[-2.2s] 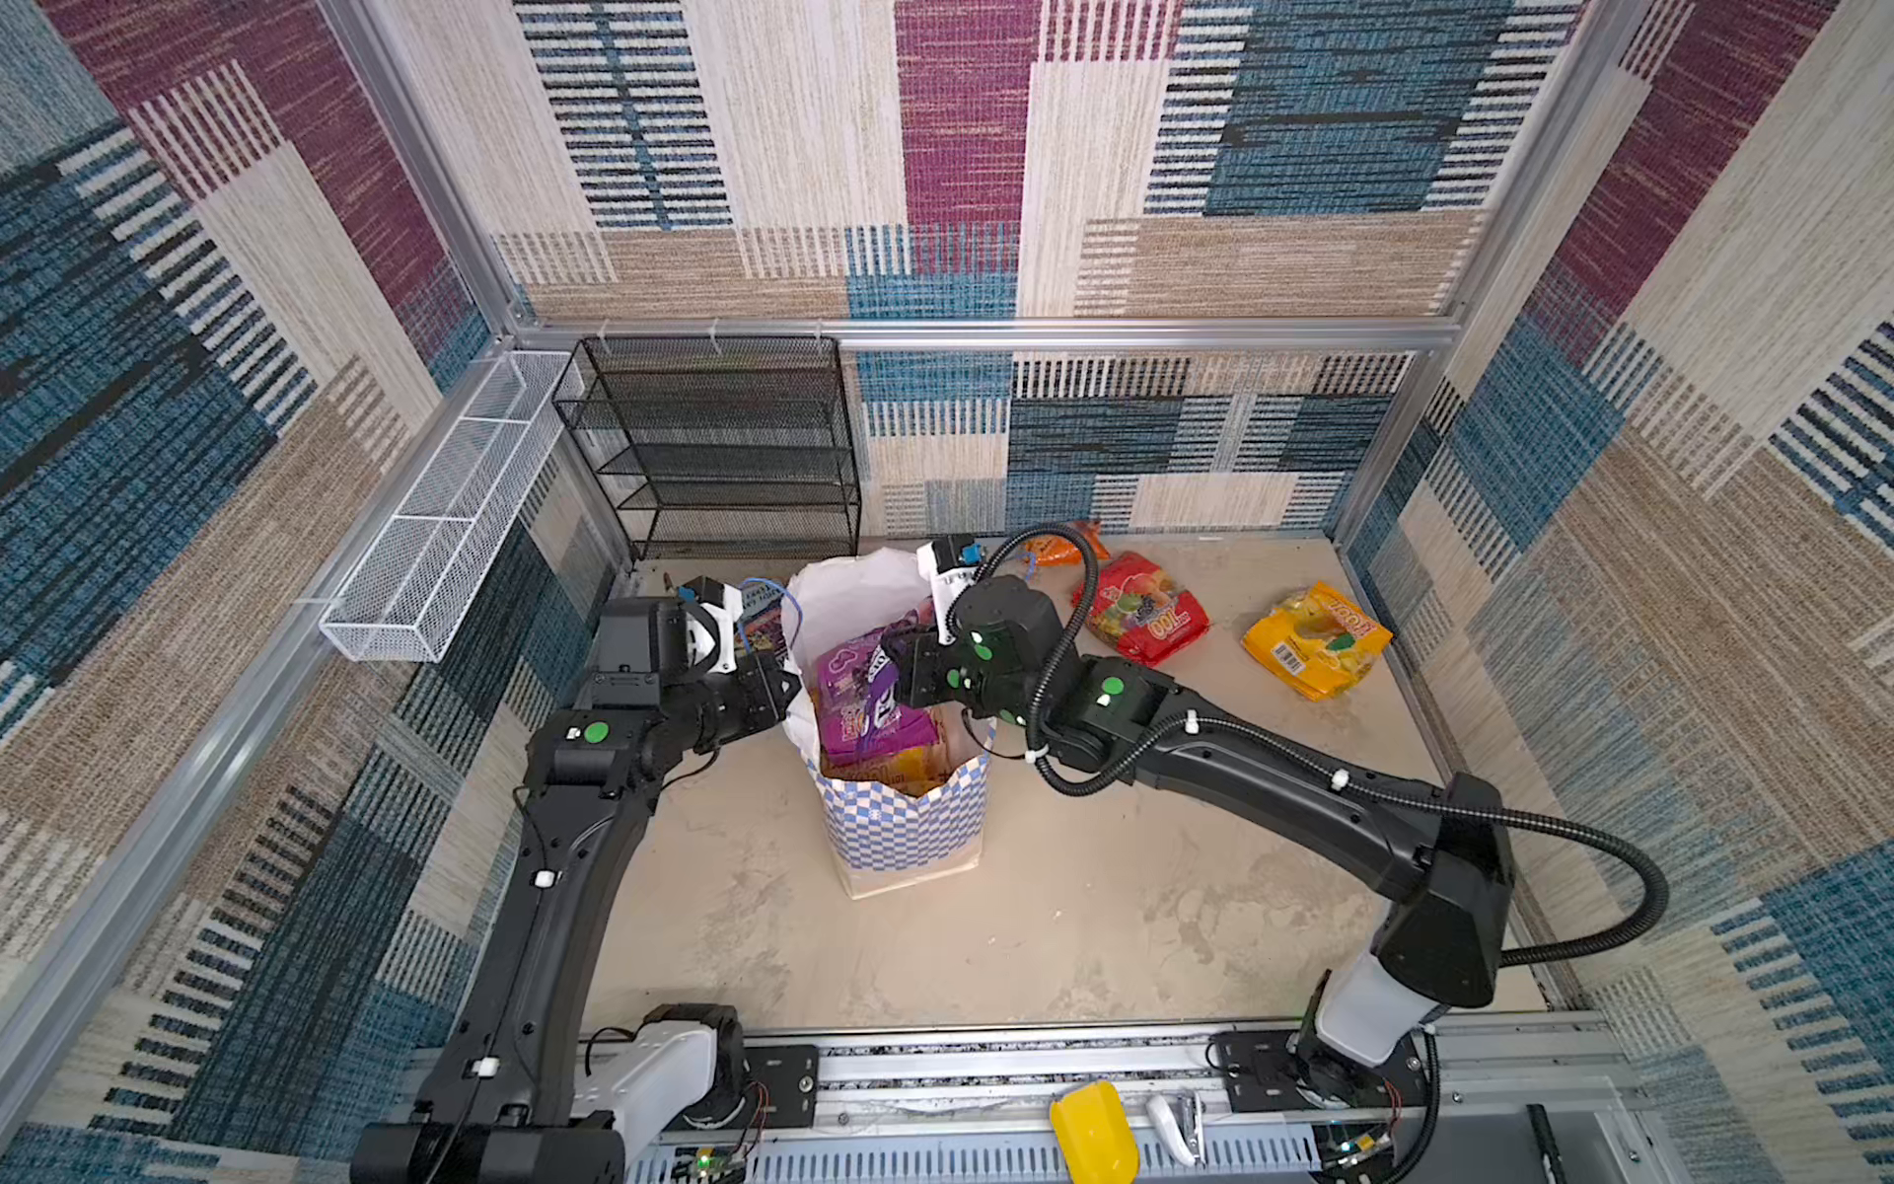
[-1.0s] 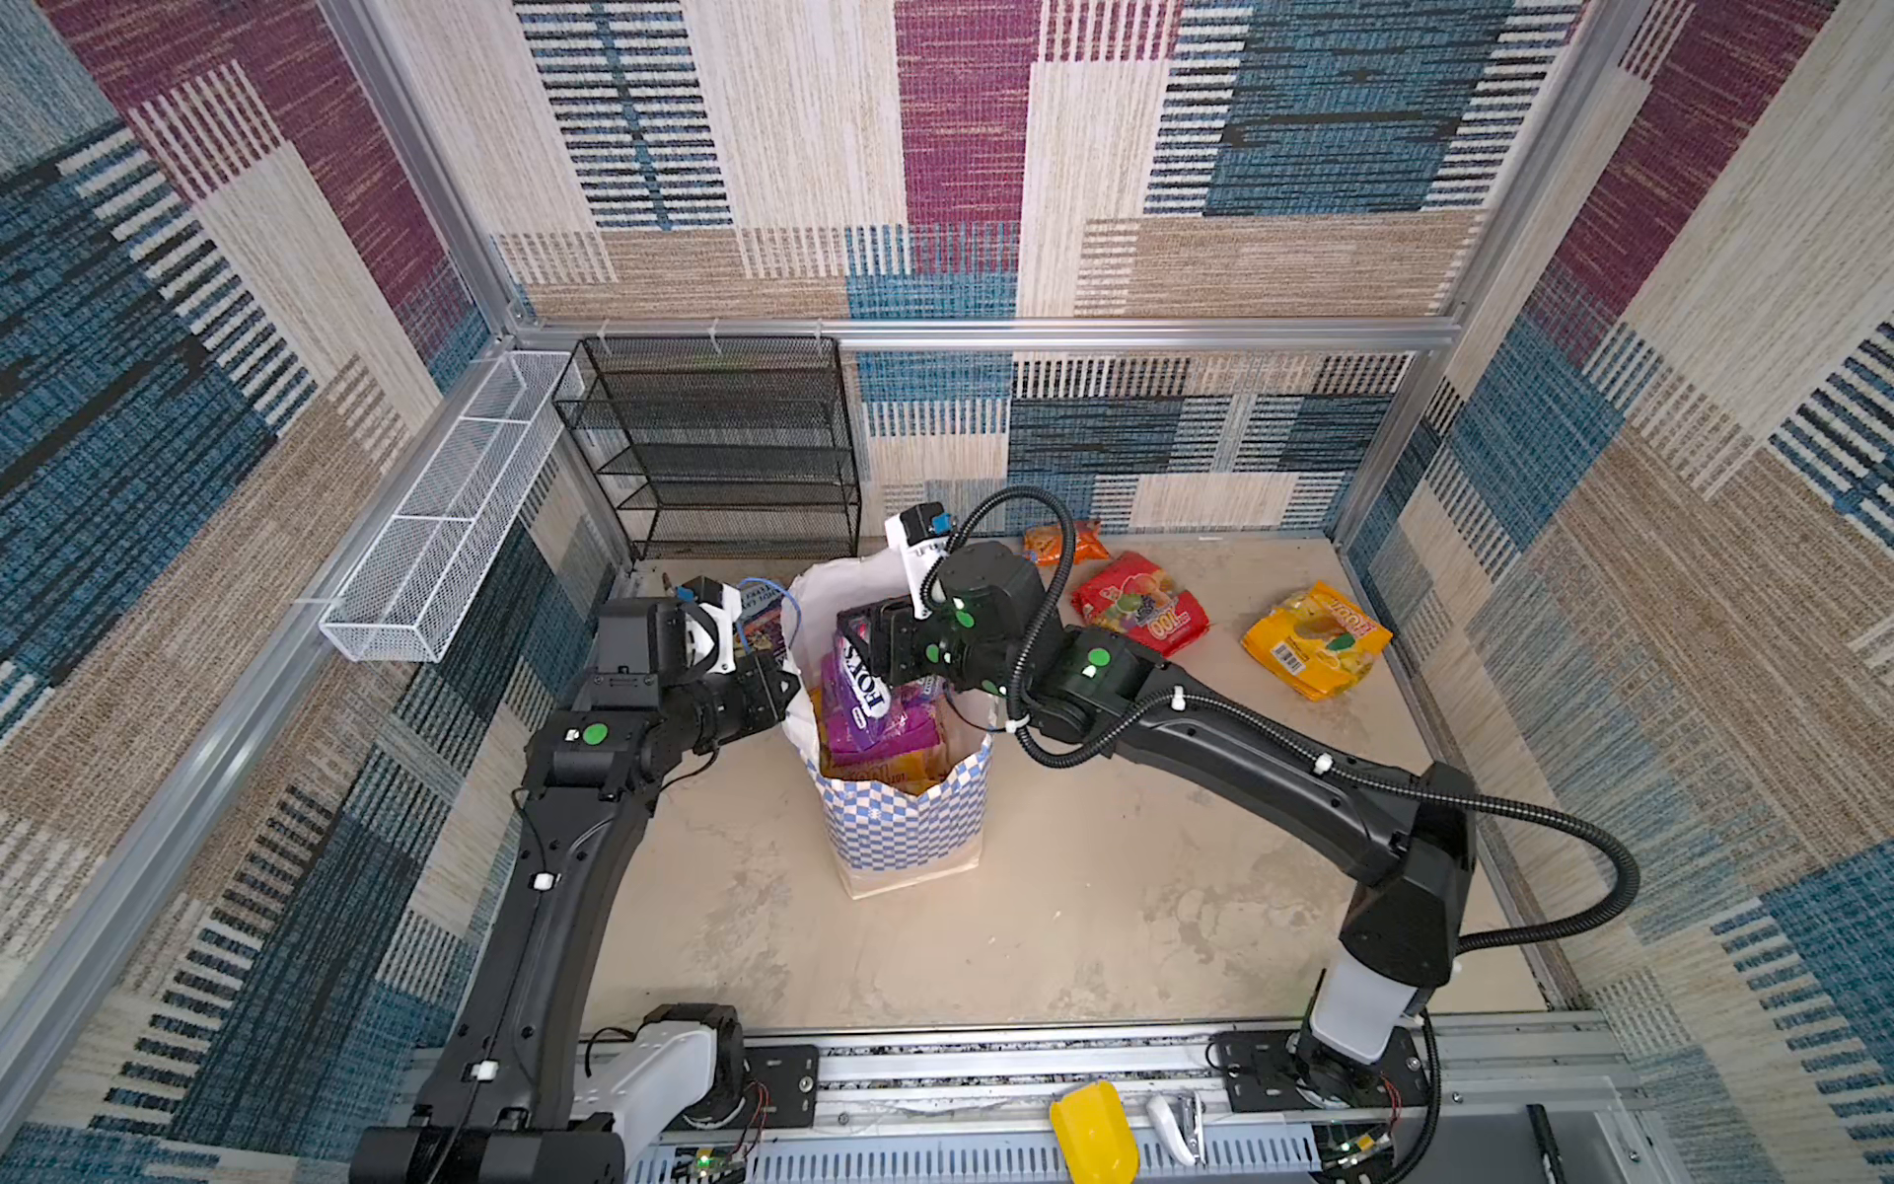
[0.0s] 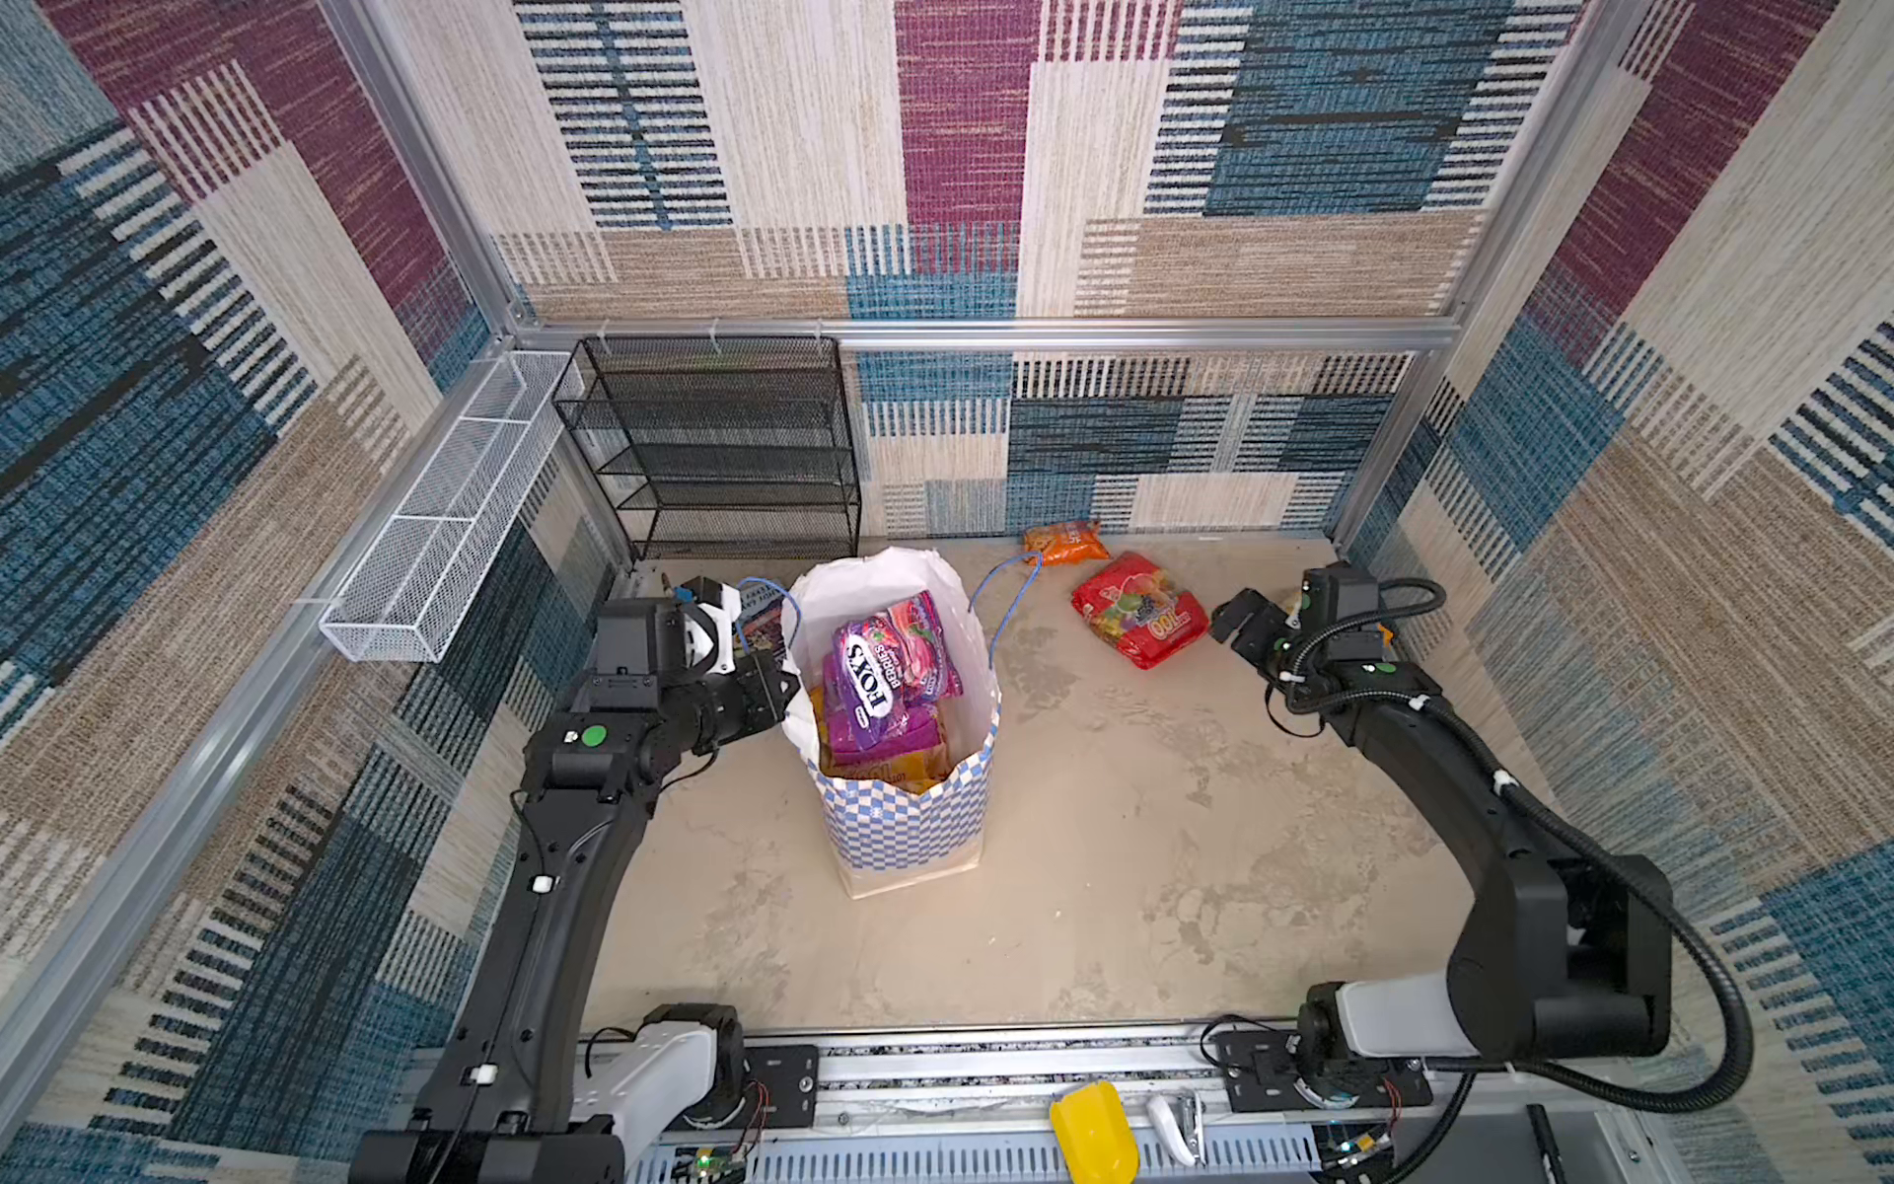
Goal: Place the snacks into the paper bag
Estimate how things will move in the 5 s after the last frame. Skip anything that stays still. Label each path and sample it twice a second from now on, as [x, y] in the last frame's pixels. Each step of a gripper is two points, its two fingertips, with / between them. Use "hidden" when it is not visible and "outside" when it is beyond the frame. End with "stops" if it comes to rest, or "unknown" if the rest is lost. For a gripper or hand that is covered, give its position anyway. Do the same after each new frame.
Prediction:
yellow snack packet: [1314, 639] [1308, 639] [1308, 636] [1301, 637] [1285, 639] [1278, 622] [1256, 532] [1093, 477] [936, 543] [860, 582] [844, 603]
robot's right gripper: [1218, 613]/[1274, 659] [1315, 638]/[1354, 700] [1309, 657]/[1337, 701] [1310, 670]/[1315, 678] [1305, 657]/[1307, 660] [1315, 610]/[1316, 614] [1298, 521]/[1299, 524] [1135, 442]/[1137, 444] [920, 519]/[923, 520] [873, 563]/[877, 563] [856, 582]/[859, 582]

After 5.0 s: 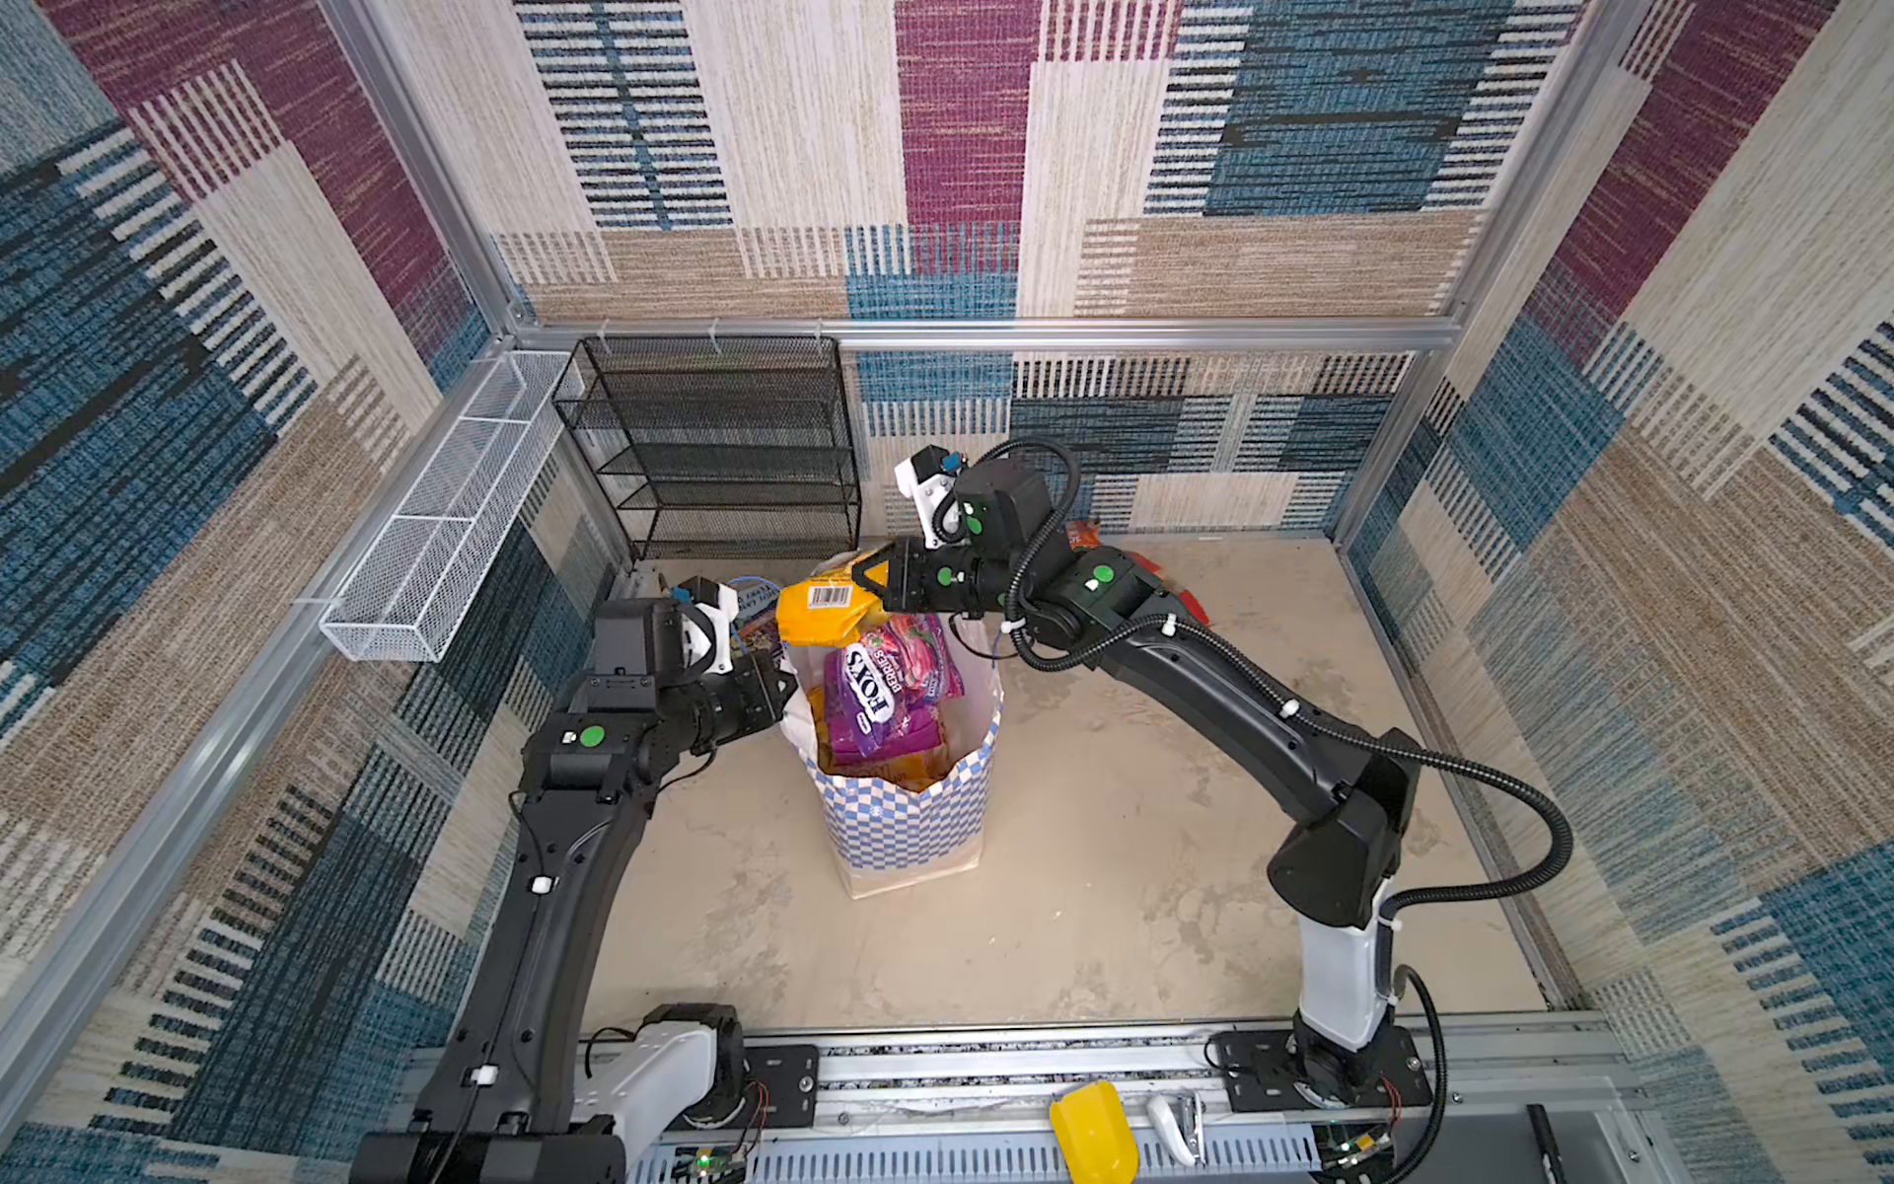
yellow snack packet: [843, 601] [855, 627] [878, 686] [903, 722] [917, 737] [915, 737] [908, 741] [904, 743] [901, 743] [898, 730] [879, 743]
robot's left gripper: [793, 683]/[795, 681] [792, 683]/[795, 682] [792, 683]/[795, 682] [791, 683]/[794, 681] [791, 682]/[794, 681] [790, 682]/[793, 681] [770, 681]/[803, 670] [724, 675]/[762, 663] [727, 649]/[748, 640] [766, 605]/[769, 603] [776, 612]/[778, 610]
robot's right gripper: [853, 574]/[857, 575] [877, 609]/[881, 609] [890, 659]/[894, 659] [897, 678]/[903, 679] [879, 627]/[912, 631] [1031, 542]/[1113, 547] [1019, 593]/[1044, 593] [1005, 591]/[1006, 591] [1000, 592]/[1001, 592] [1012, 580]/[1013, 580] [964, 571]/[965, 571]

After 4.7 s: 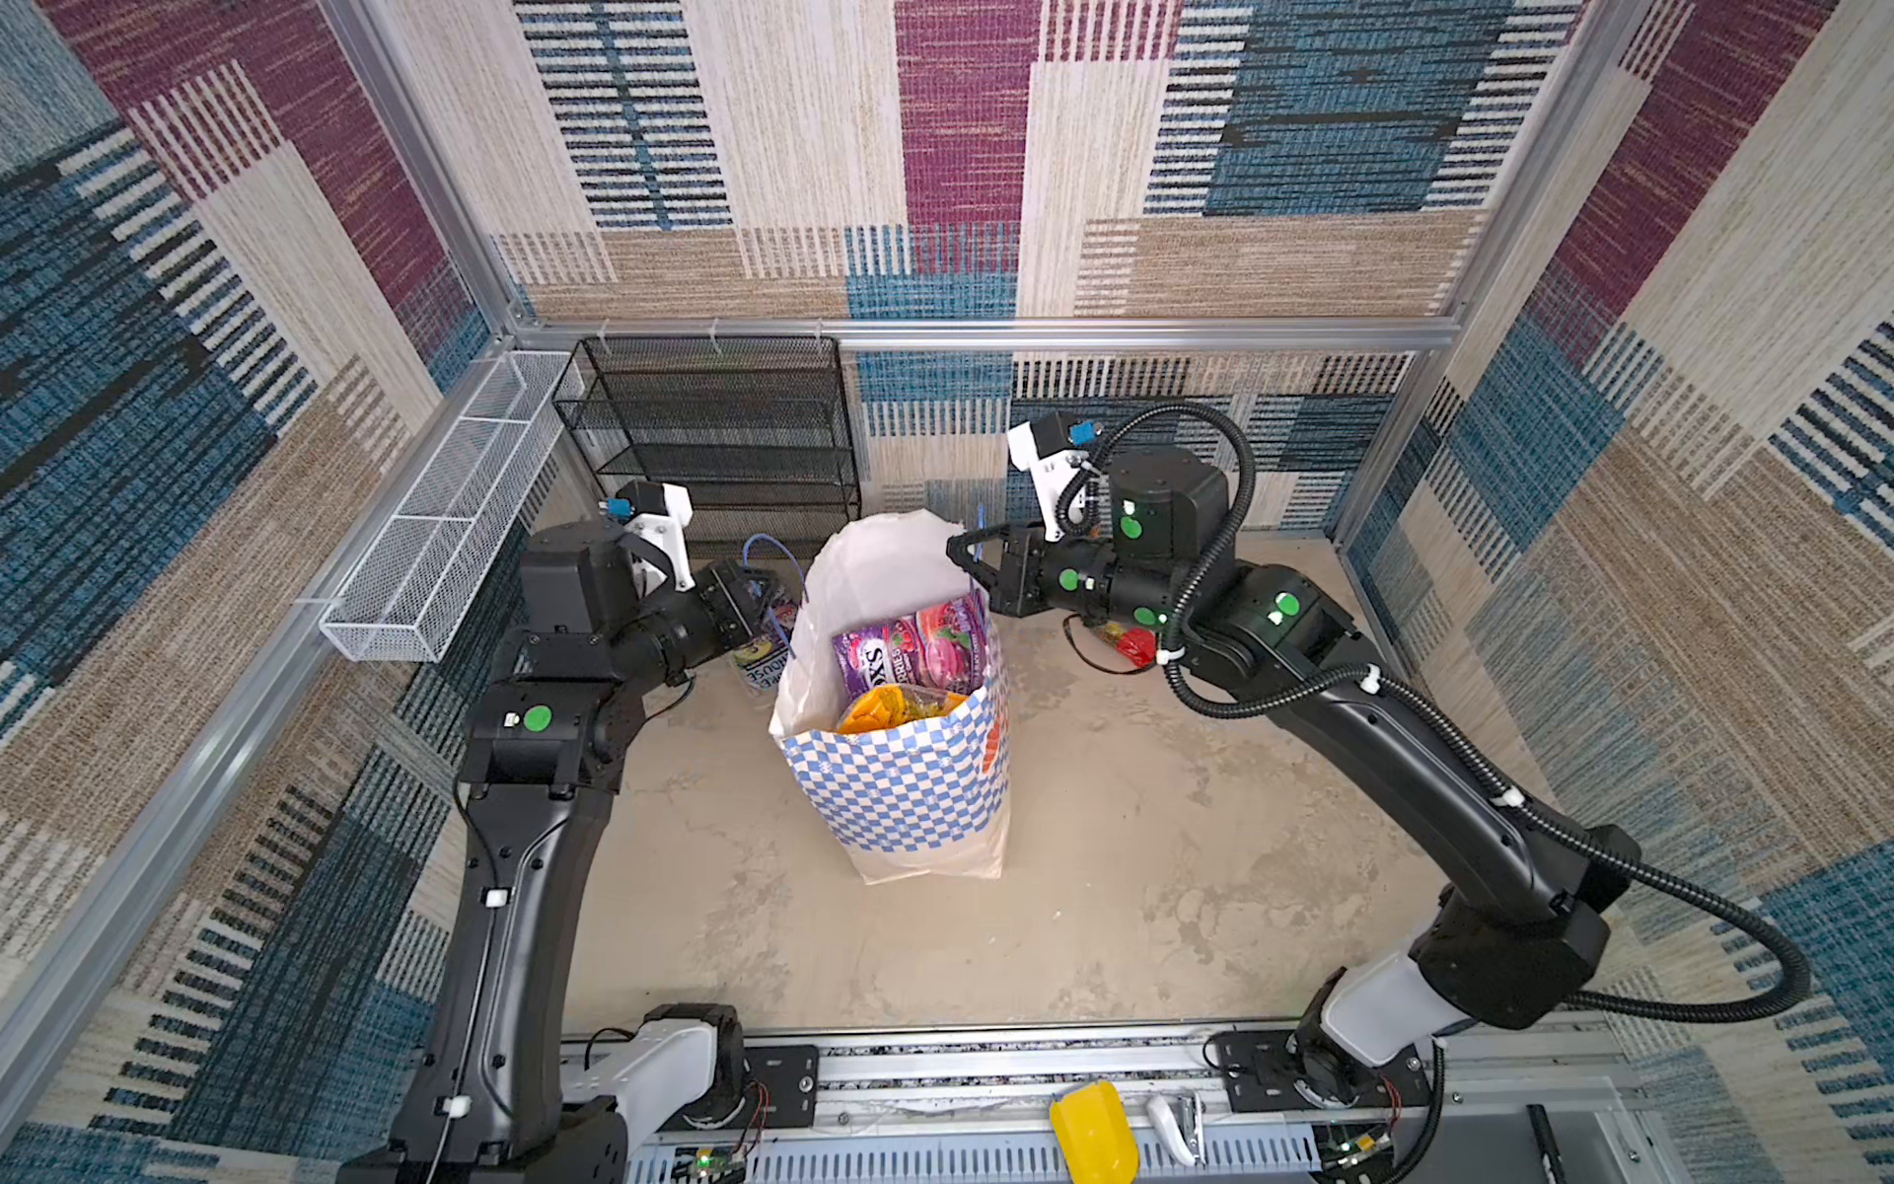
blue checkered paper bag: [897, 702] [873, 734] [883, 718] [890, 719] stops
purple Fox's candy packet: [909, 660] [870, 699] [888, 681] [903, 686] [917, 691] stops
yellow snack packet: [897, 719] [864, 764] [878, 738] [887, 750] [896, 762] stops
red fruit candy packet: [1139, 607] hidden [1139, 607] [1139, 607] [1139, 607] [1139, 607] [1139, 607] [1134, 607] [1148, 604] [1178, 600] [1179, 562]
robot's left gripper: [774, 578]/[777, 576] [779, 620]/[782, 618] [781, 623]/[784, 622] [772, 636]/[775, 635] [766, 652]/[768, 651] [761, 649]/[765, 648] stops
robot's right gripper: [952, 544]/[952, 544] [971, 594]/[972, 594] [972, 608]/[976, 607] [1024, 558]/[1094, 560] [1132, 500]/[1203, 522] [1194, 576]/[1243, 622] [1180, 602]/[1220, 647] [1171, 605]/[1194, 631] [1177, 624]/[1179, 627] [1204, 596]/[1206, 599] [1229, 548]/[1230, 551]

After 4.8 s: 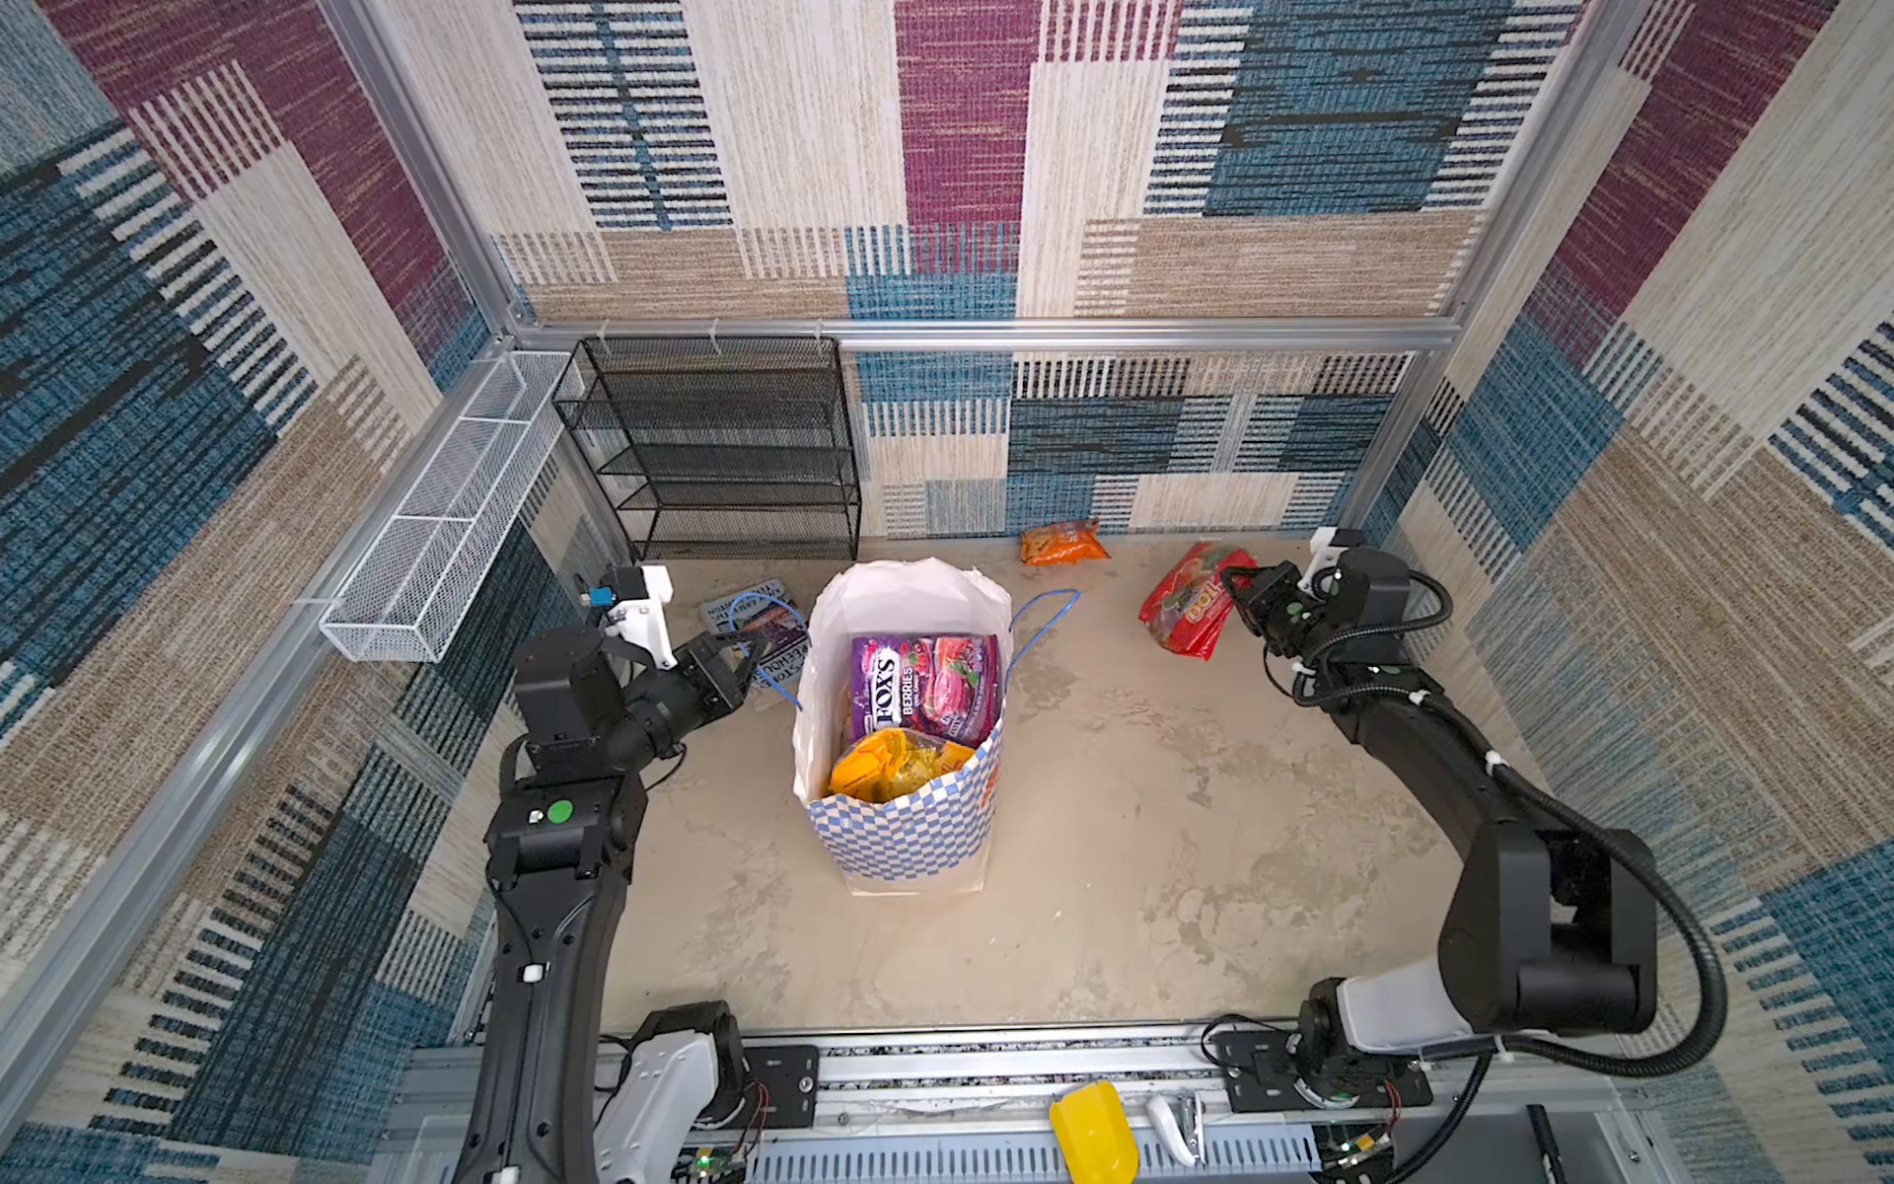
red fruit candy packet: [1195, 598] [1154, 509] [989, 522] [911, 585] [889, 639] [897, 684] stops
robot's right gripper: [1224, 570]/[1226, 574] [1208, 480]/[1210, 482] [1020, 473]/[1022, 473] [933, 560]/[936, 561] [908, 604]/[926, 605] [859, 580]/[914, 569] [840, 663]/[909, 653] [848, 543]/[925, 531] [1094, 422]/[1146, 455] [1123, 499]/[1151, 544] [1105, 534]/[1119, 564]

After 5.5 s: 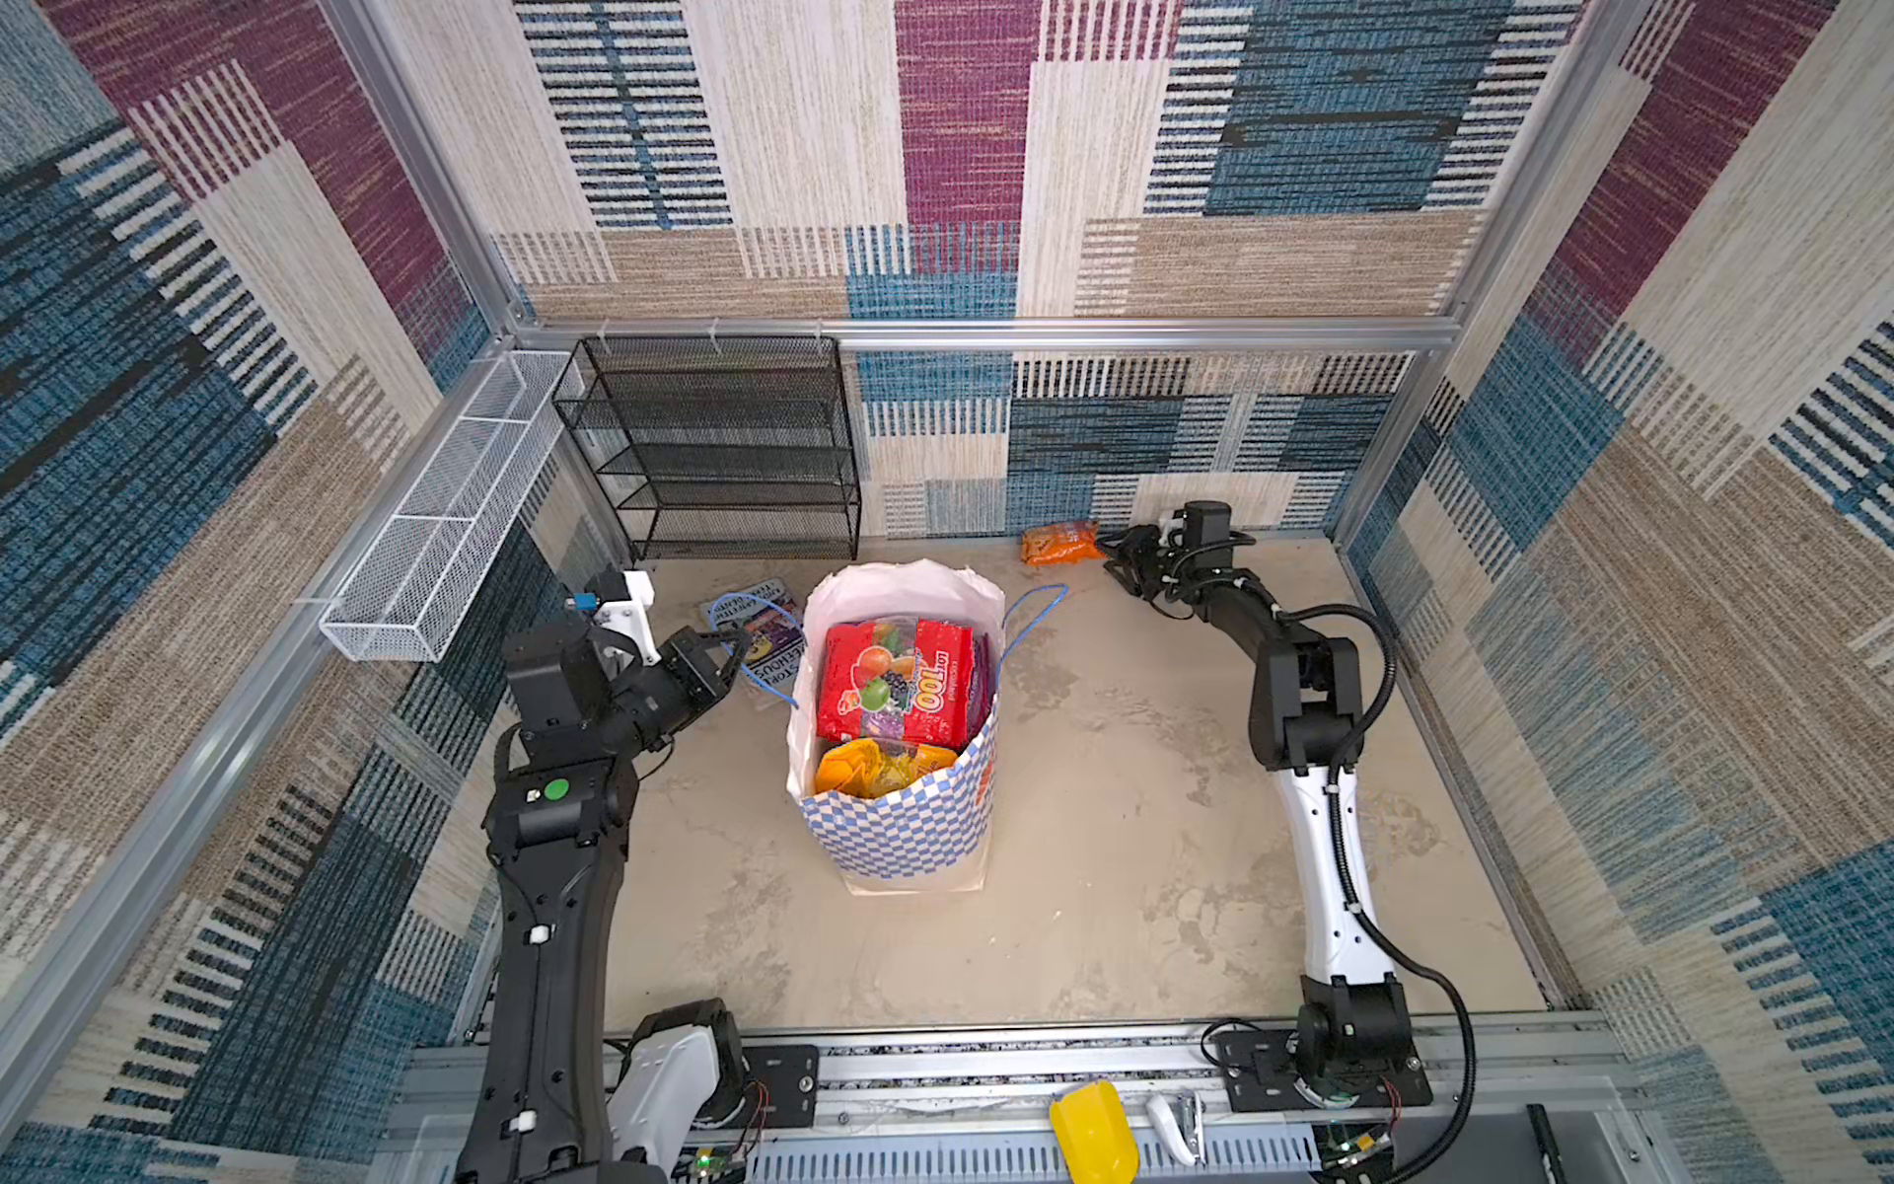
small orange snack packet: [1062, 545] [1049, 545] [1040, 543] [1053, 530] [1092, 486] [1119, 431] [994, 491] [886, 618] [867, 694] [867, 733] [873, 749]
robot's right gripper: [1098, 540]/[1106, 561] [1091, 539]/[1097, 556] [1076, 553]/[1077, 559] [1088, 507]/[1088, 507] [1119, 483]/[1119, 484] [1162, 425]/[1162, 425] [1034, 481]/[1034, 481] [900, 619]/[900, 619] [897, 684]/[901, 684] [880, 634]/[921, 633] [866, 719]/[901, 712]

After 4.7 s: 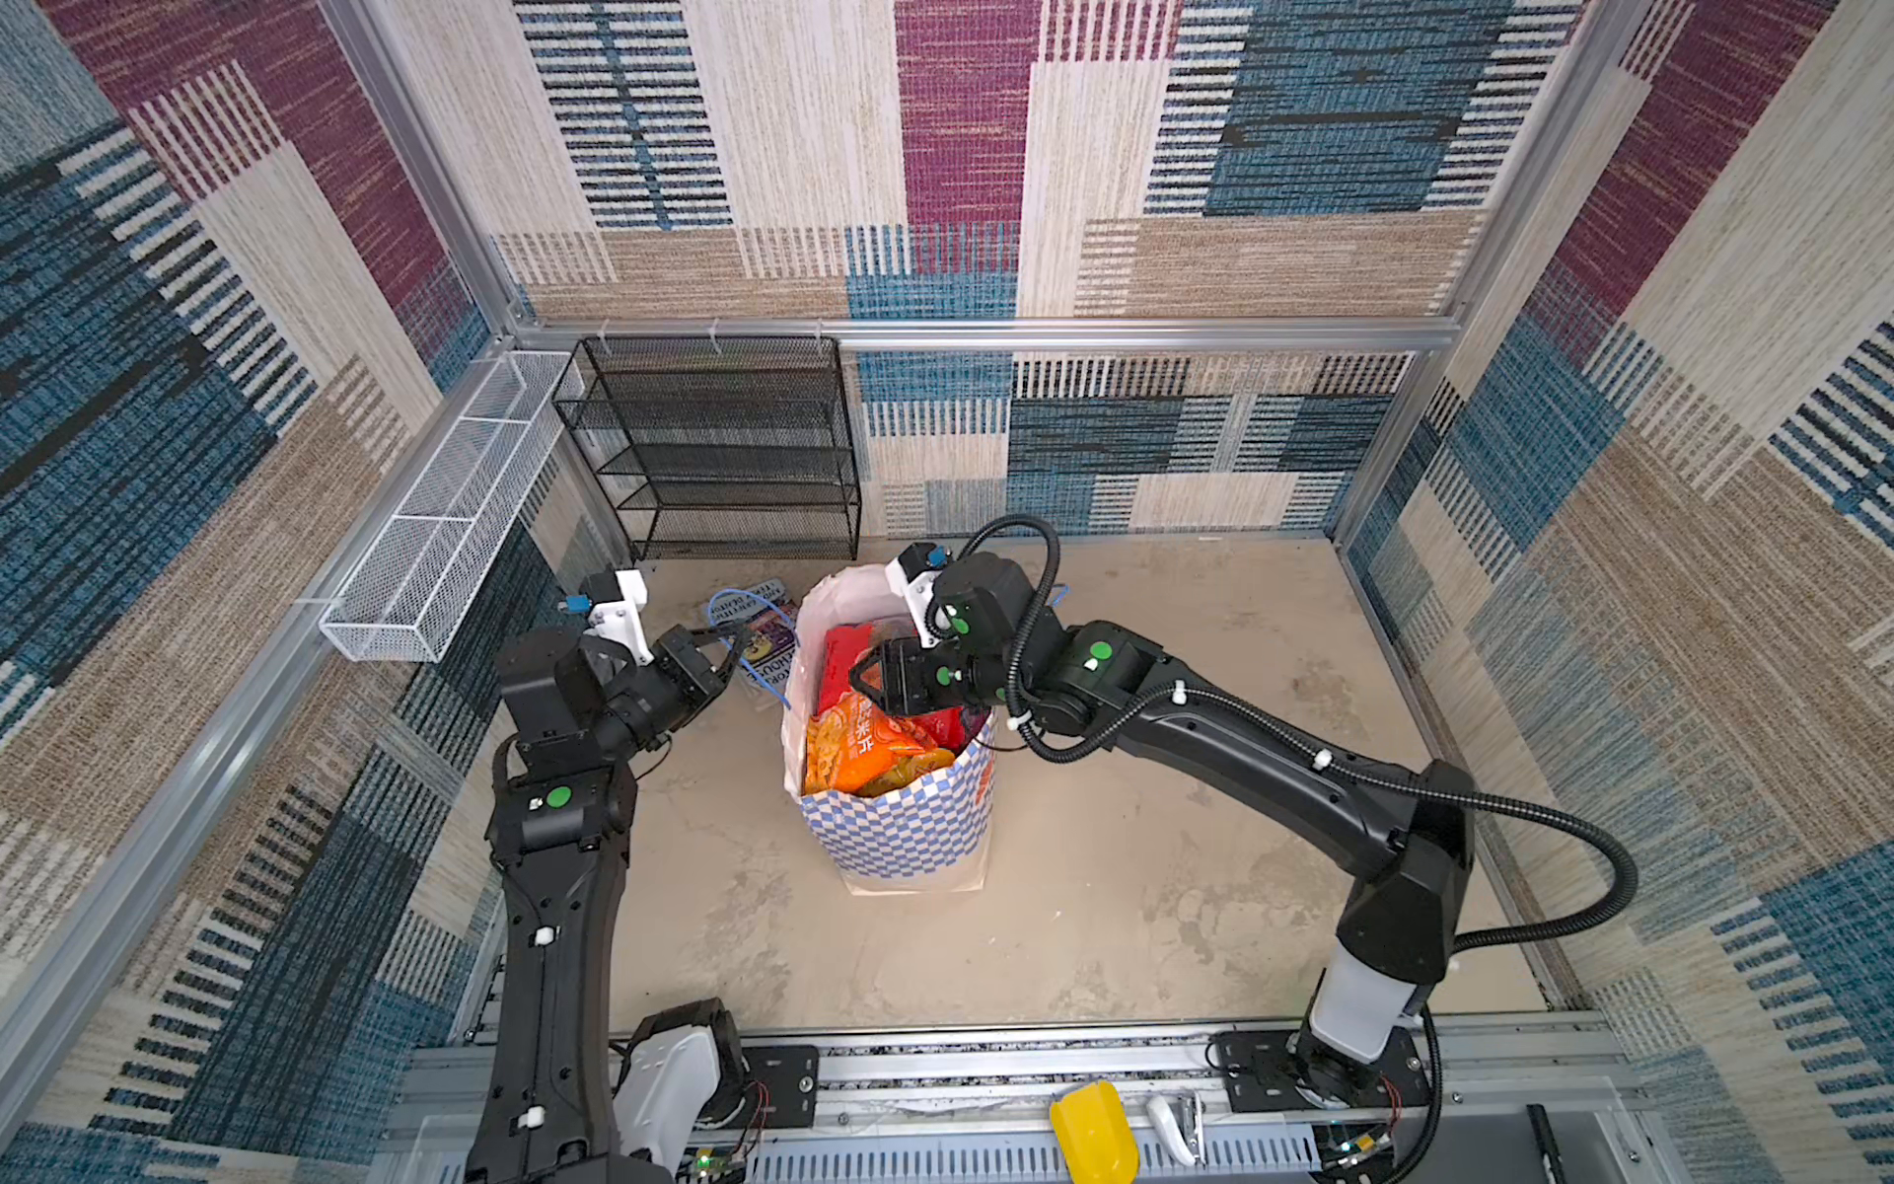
blue checkered paper bag: [897, 725] [897, 725] [897, 725] [897, 725] [897, 722] [932, 707] [999, 682] [970, 683] [989, 698] stops
purple Fox's candy packet: hidden hidden [920, 696] [920, 696] [920, 693] [951, 676] [1009, 647] [981, 650] [998, 674] stops
red fruit candy packet: [894, 684] [894, 684] [894, 684] [894, 684] [891, 681] [924, 665] [993, 638] [960, 643] [978, 667] stops
small orange snack packet: [867, 743] [873, 747] [873, 743] [873, 743] [869, 740] [914, 721] [1007, 688] [951, 693] [968, 724] [978, 730] [983, 729]
robot's left gripper: [744, 630]/[746, 628] [743, 630]/[745, 628] [743, 630]/[744, 628] [743, 630]/[745, 628] [757, 616]/[759, 614] [861, 547]/[864, 545] [908, 562]/[911, 561] [897, 575]/[901, 574] [900, 572]/[903, 571] [898, 599]/[901, 599] [893, 608]/[896, 606]
robot's right gripper: [852, 676]/[884, 671] [868, 720]/[906, 711] [908, 565]/[982, 549] [1022, 637]/[1080, 637] [988, 589]/[989, 589] [1041, 523]/[1042, 523] [1055, 533]/[1056, 534] [1063, 553]/[1064, 553] [1075, 552]/[1075, 552] [1087, 564]/[1087, 564] [1087, 563]/[1095, 564]

